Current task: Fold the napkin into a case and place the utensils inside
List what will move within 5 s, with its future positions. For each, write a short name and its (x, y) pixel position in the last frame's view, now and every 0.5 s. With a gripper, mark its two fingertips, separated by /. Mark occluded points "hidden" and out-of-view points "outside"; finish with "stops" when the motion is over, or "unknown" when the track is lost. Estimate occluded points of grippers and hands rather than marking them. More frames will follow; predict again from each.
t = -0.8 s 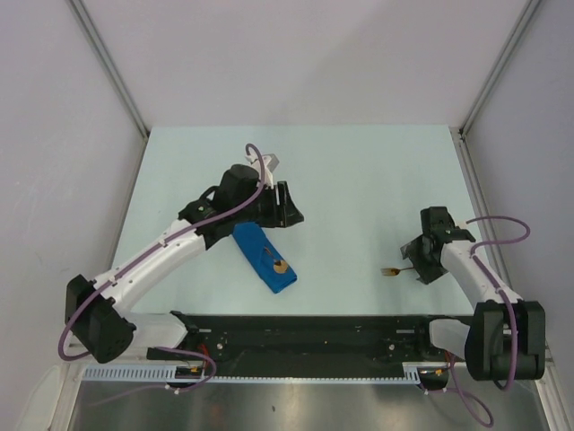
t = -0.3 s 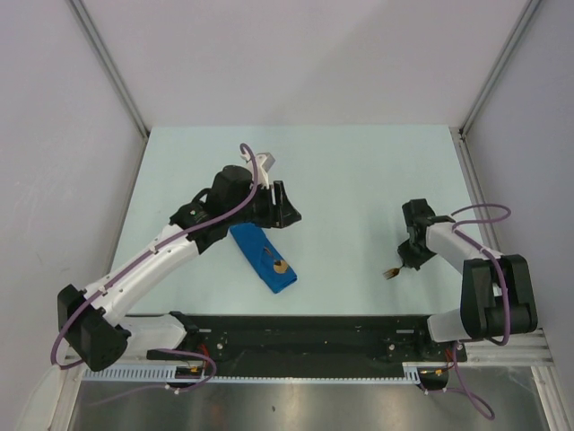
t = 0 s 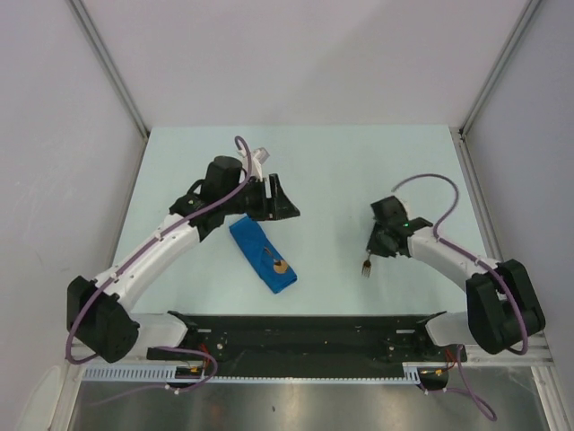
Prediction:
gold fork with dark handle: (371, 247) (307, 249) (294, 249) (286, 245) (279, 243) (280, 259) (283, 272) (284, 274) (281, 271) (268, 265) (260, 258)
robot's left gripper: (283, 213)/(299, 212) (291, 224)/(303, 219) (289, 218)/(290, 217) (276, 209)/(277, 209) (273, 210)/(275, 208) (243, 215)/(244, 215) (240, 222)/(240, 222) (240, 229)/(240, 229) stops
robot's right gripper: (370, 251)/(370, 251) (306, 247)/(306, 247) (299, 250)/(312, 247) (296, 264)/(305, 265) (293, 263)/(293, 263) (305, 288)/(305, 288) (302, 288)/(302, 288) (303, 290)/(303, 290) (304, 292)/(304, 292) (285, 283)/(285, 283) (274, 276)/(274, 276)

